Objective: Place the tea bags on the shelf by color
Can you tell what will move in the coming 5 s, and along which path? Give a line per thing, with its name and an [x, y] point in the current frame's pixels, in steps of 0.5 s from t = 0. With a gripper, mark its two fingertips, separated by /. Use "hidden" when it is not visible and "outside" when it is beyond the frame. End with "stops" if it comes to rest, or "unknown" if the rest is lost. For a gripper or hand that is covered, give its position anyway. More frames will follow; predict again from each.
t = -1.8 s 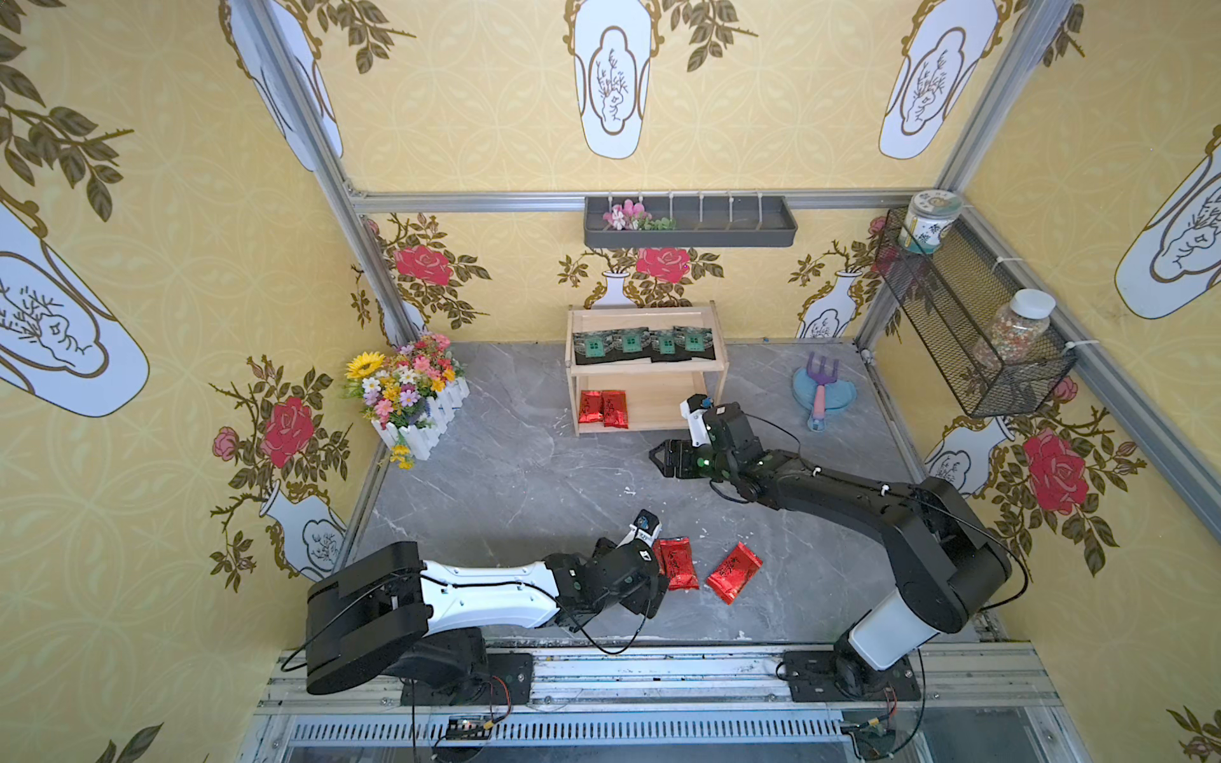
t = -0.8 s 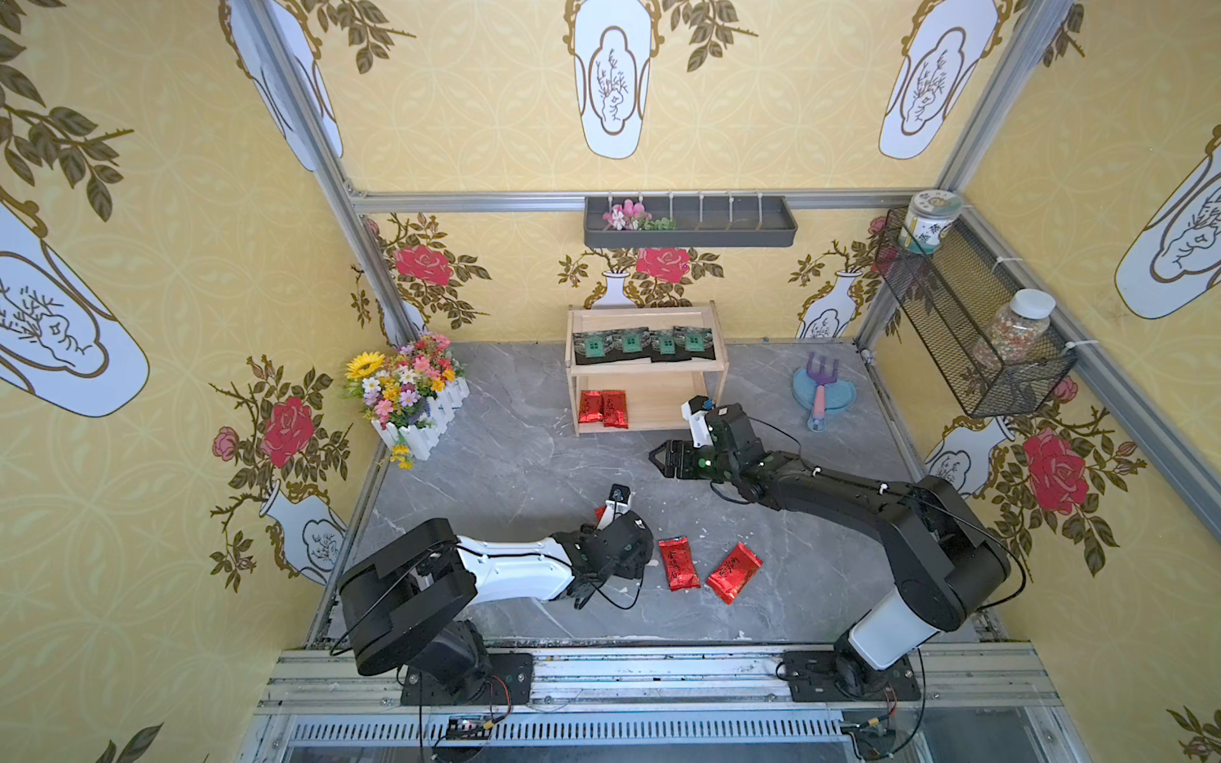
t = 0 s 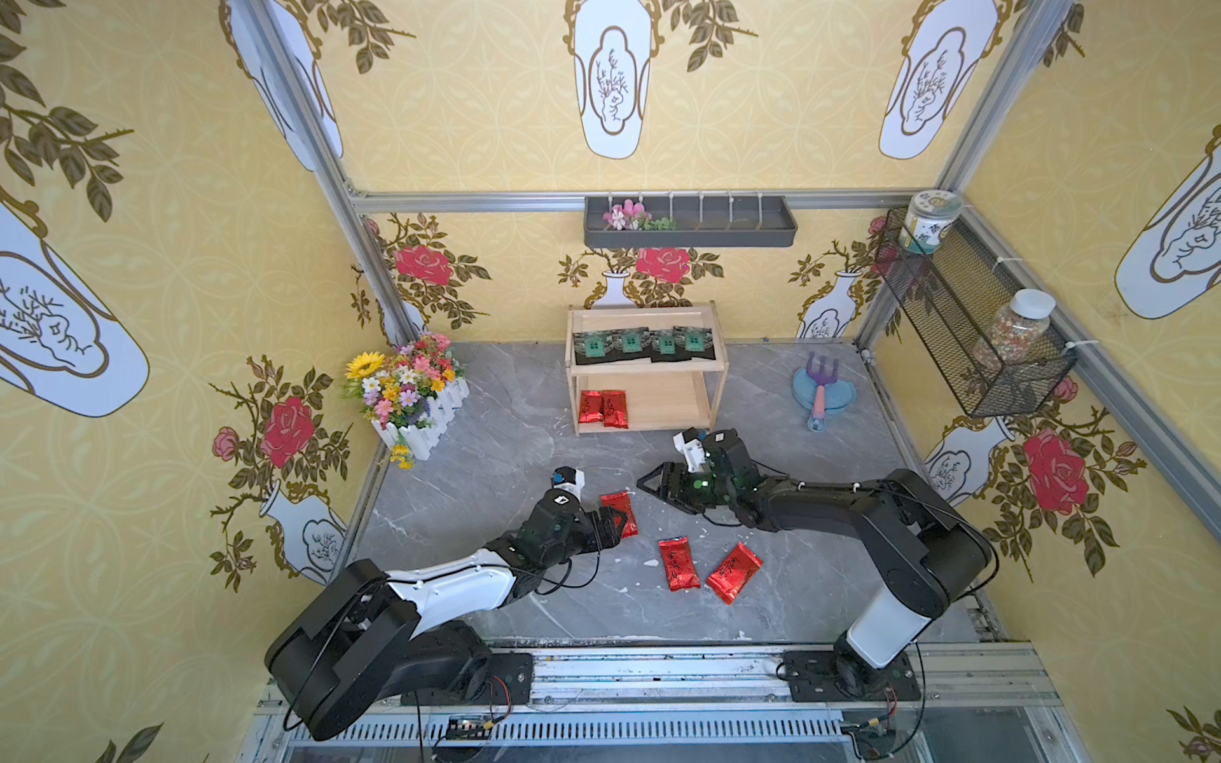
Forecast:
red tea bag: [618, 515] [618, 515] [618, 515] [618, 514] [620, 499] [628, 453] [640, 420] [642, 413] stops
robot's left gripper: [592, 518]/[625, 516] [594, 522]/[619, 515] [600, 520]/[621, 512] [603, 520]/[623, 512] [598, 507]/[617, 499] [580, 485]/[600, 476] stops
robot's right gripper: [639, 484]/[656, 493] [632, 517]/[645, 526] [631, 526]/[639, 533] [629, 526]/[634, 530] [634, 521]/[635, 522] [643, 461]/[643, 461] [650, 434]/[650, 434] [652, 427]/[652, 427] [649, 424]/[651, 425] stops

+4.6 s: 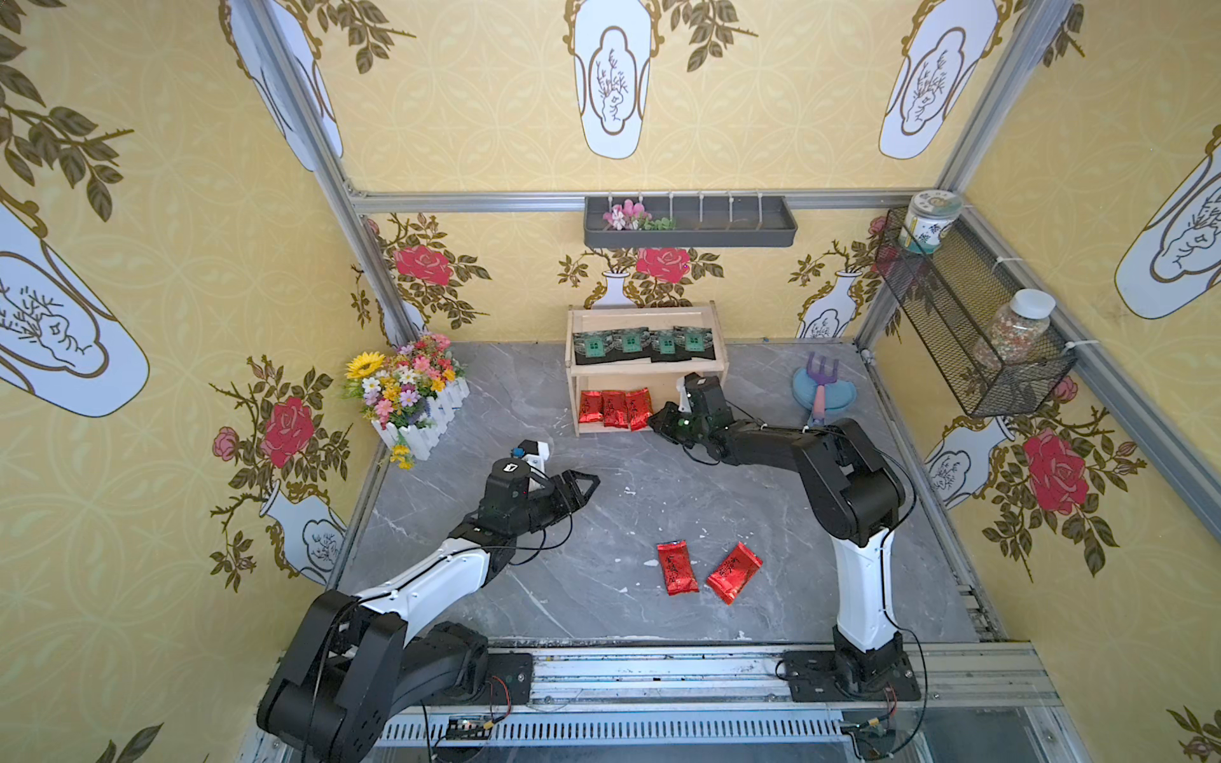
red tea bag: [677, 567] [677, 567] [677, 567] [677, 567] [677, 567] [677, 567] [676, 567] [675, 567] [658, 526] [650, 503] [647, 498]
robot's left gripper: [576, 489]/[597, 480] [576, 491]/[596, 481] [575, 493]/[596, 483] [575, 494]/[596, 484] [584, 502]/[607, 494] stops
robot's right gripper: [648, 420]/[651, 421] [648, 417]/[653, 420] [646, 415]/[653, 419] [645, 416]/[657, 422] [647, 455]/[663, 458] [657, 527]/[693, 521] [658, 573]/[696, 566] [657, 571]/[686, 565] [647, 543]/[673, 535] [633, 506]/[655, 493] [638, 495]/[669, 490]

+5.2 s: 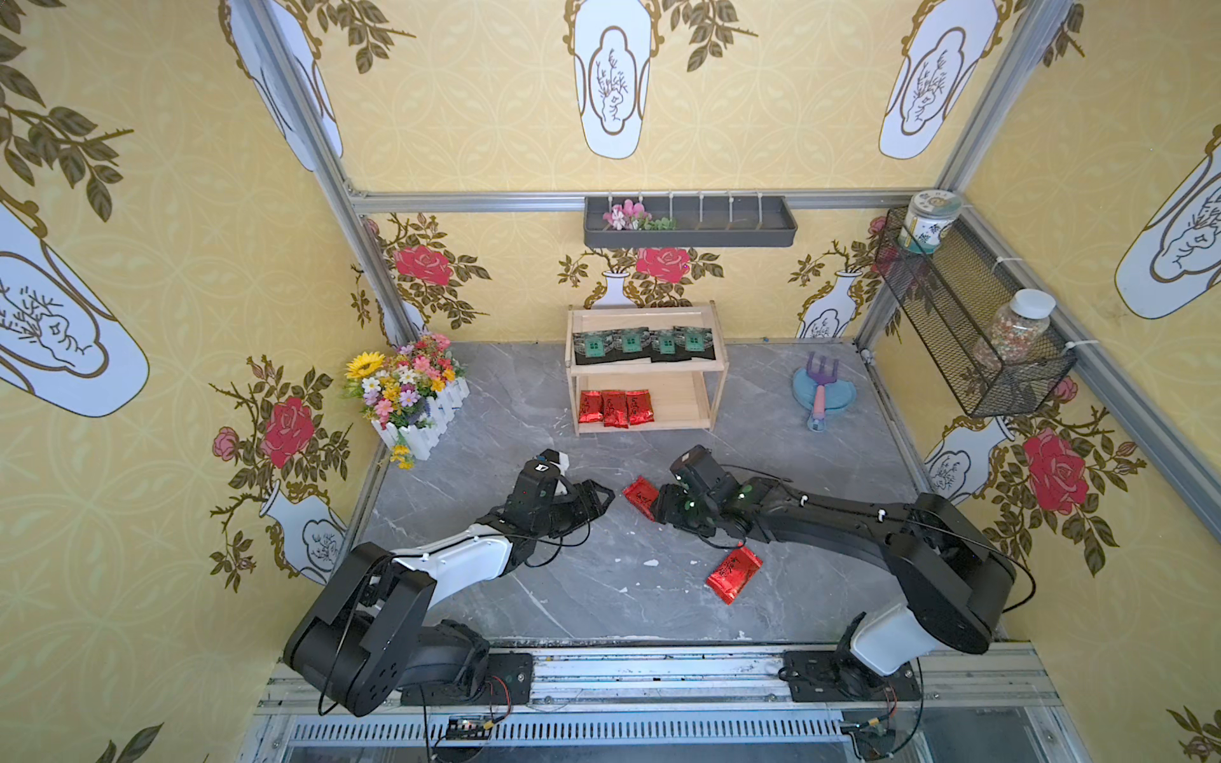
red tea bag: [647, 498] [647, 498] [647, 499] [642, 492] [645, 451] [654, 413] [666, 405] stops
robot's left gripper: [588, 505]/[612, 494] [591, 505]/[614, 495] [593, 507]/[616, 497] [594, 506]/[617, 496] [597, 486]/[619, 476] [592, 480]/[613, 471] [588, 481]/[610, 472] [587, 482]/[608, 473] [586, 482]/[608, 473] [584, 482]/[606, 473] [600, 481]/[626, 476]
robot's right gripper: [651, 508]/[676, 516] [659, 510]/[670, 524] [663, 511]/[666, 517] [659, 506]/[659, 507] [656, 467]/[656, 468] [666, 431]/[666, 432] [673, 421]/[674, 422] [672, 416]/[673, 417] [668, 417]/[668, 419] [664, 412]/[666, 423] [661, 420]/[673, 431]

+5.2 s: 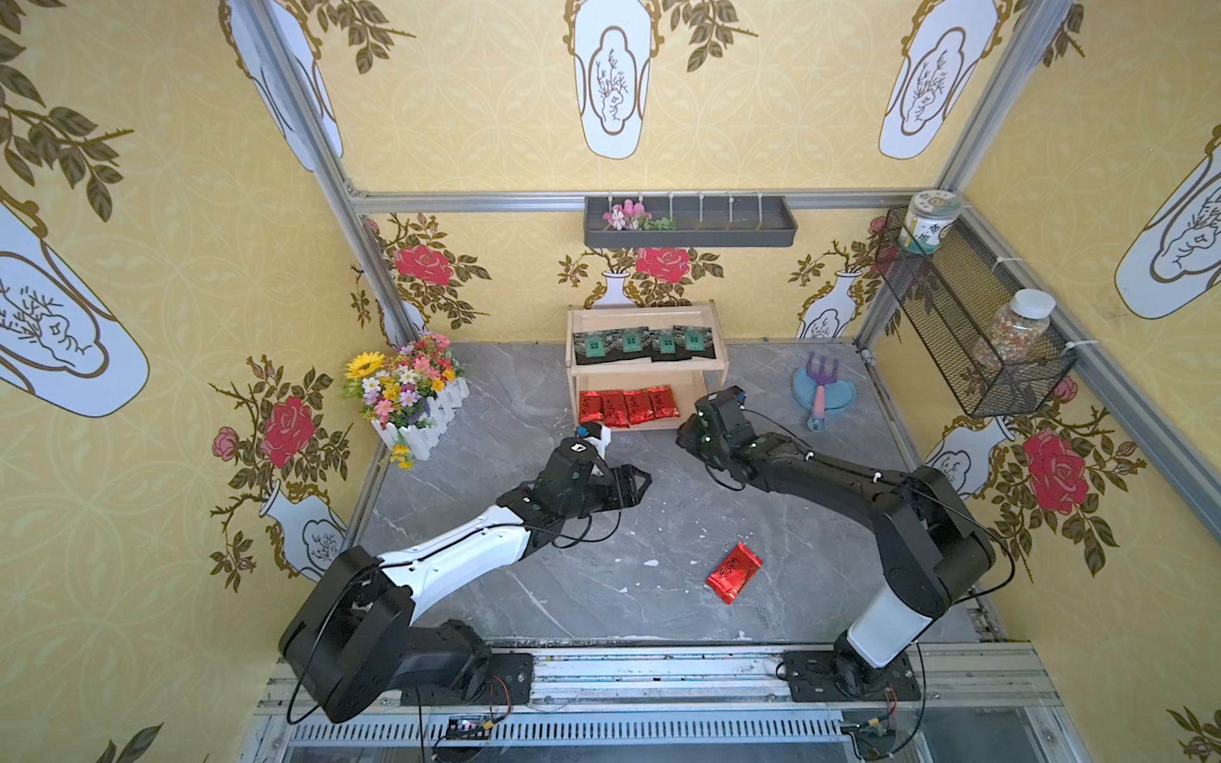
red tea bag: [735, 572] [735, 572] [735, 572] [734, 573] [733, 574] [734, 576] [735, 570] [735, 570] [733, 570] [719, 561] [687, 536]
robot's left gripper: [619, 480]/[647, 478] [709, 495]/[744, 518] [737, 524]/[773, 559] [730, 537]/[763, 570] [724, 534]/[755, 563] [705, 528]/[731, 550] [668, 516]/[696, 533] [647, 501]/[677, 508] [647, 501]/[677, 507] [646, 499]/[675, 505] [619, 497]/[648, 497]
robot's right gripper: [678, 429]/[696, 440] [730, 450]/[749, 459] [749, 443]/[768, 455] [754, 439]/[771, 453] [754, 437]/[771, 451] [754, 438]/[770, 453] [718, 464]/[740, 471] [712, 547]/[751, 541] [717, 576]/[753, 571] [705, 566]/[731, 561] [664, 531]/[687, 521]

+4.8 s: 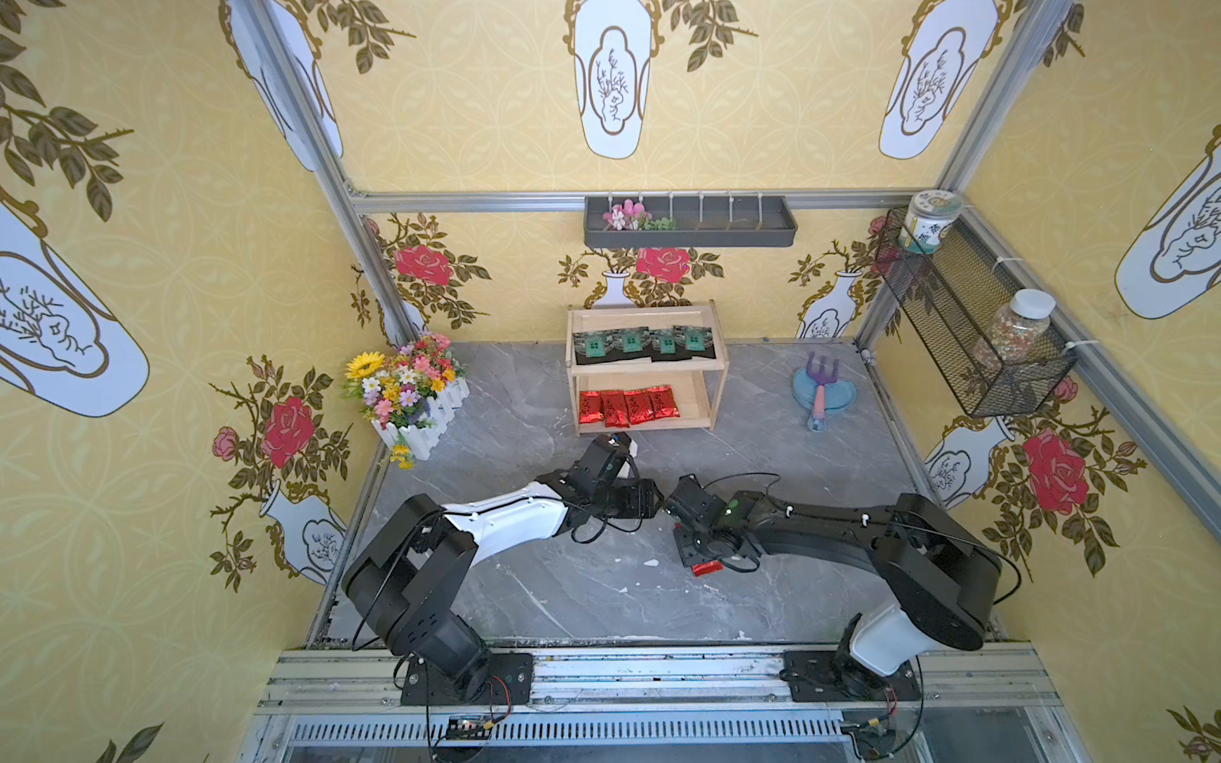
red tea bag: [698, 547] [666, 513] [666, 511] [666, 511] [666, 511] [666, 511] [664, 511] [662, 510] [660, 507] [660, 504] [656, 489]
robot's left gripper: [632, 497]/[661, 499] [610, 495]/[639, 492] [607, 492]/[636, 488] [610, 489]/[638, 485] [631, 489]/[656, 486] [663, 480]/[686, 477] [663, 480]/[685, 478] [655, 484]/[678, 481] [652, 484]/[675, 481] [651, 480]/[673, 477] [626, 466]/[645, 459]
robot's right gripper: [684, 550]/[709, 542] [650, 516]/[675, 503] [644, 492]/[685, 472] [680, 440]/[724, 442] [678, 501]/[701, 515] [681, 526]/[696, 543] [679, 522]/[689, 538] [674, 518]/[680, 530] [674, 519]/[676, 525] [678, 513]/[679, 514] [676, 496]/[676, 496]

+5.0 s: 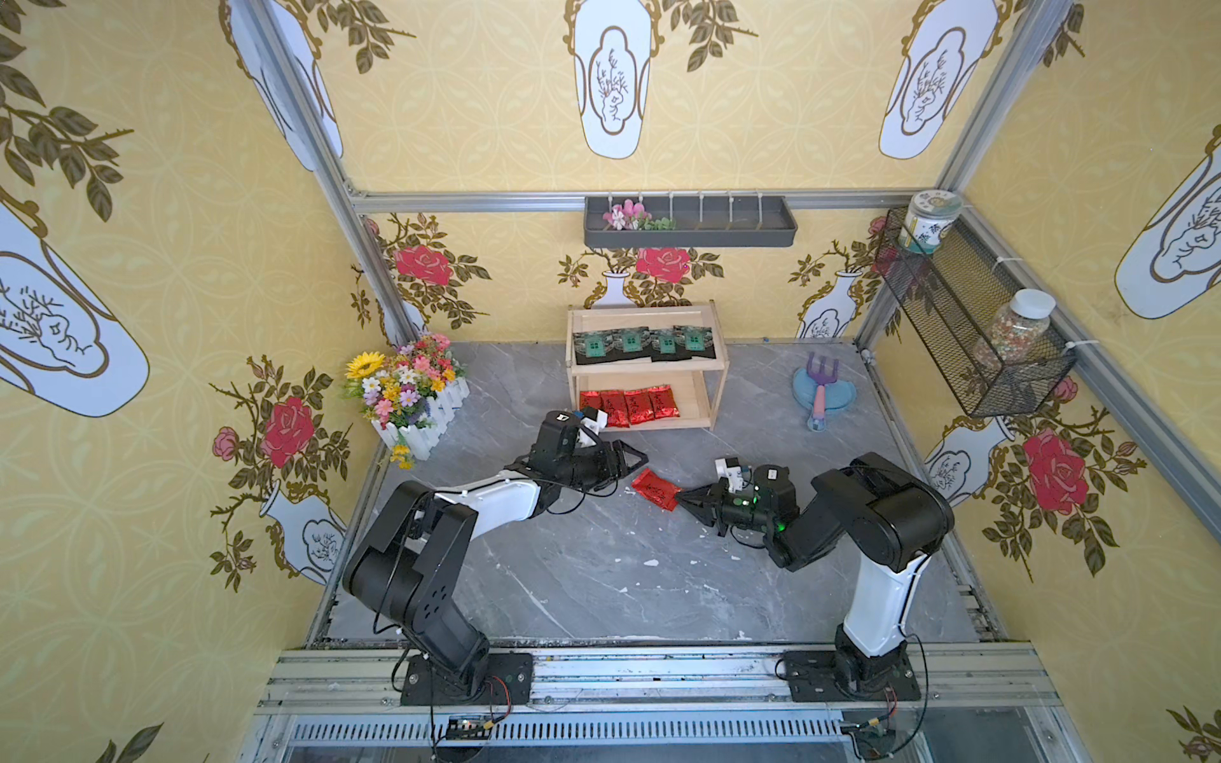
red tea bag: [656, 490] [648, 474] [647, 483] [643, 484] [645, 485] [645, 485] [653, 459] [668, 429] [682, 412] [689, 403] [687, 401]
robot's left gripper: [628, 466]/[646, 459] [618, 459]/[631, 452] [621, 463]/[632, 458] [625, 466]/[628, 464] [625, 464]/[625, 464] [625, 464]/[625, 464] [610, 455]/[617, 451] [596, 464]/[609, 456] stops
robot's right gripper: [677, 497]/[677, 498] [673, 478]/[673, 478] [669, 484]/[669, 485] [665, 485]/[665, 485] [668, 486]/[668, 486] [669, 486]/[669, 486] [670, 465]/[671, 465] [683, 442]/[683, 443] [692, 422]/[692, 423] [697, 415]/[698, 416] [696, 410]/[696, 412]

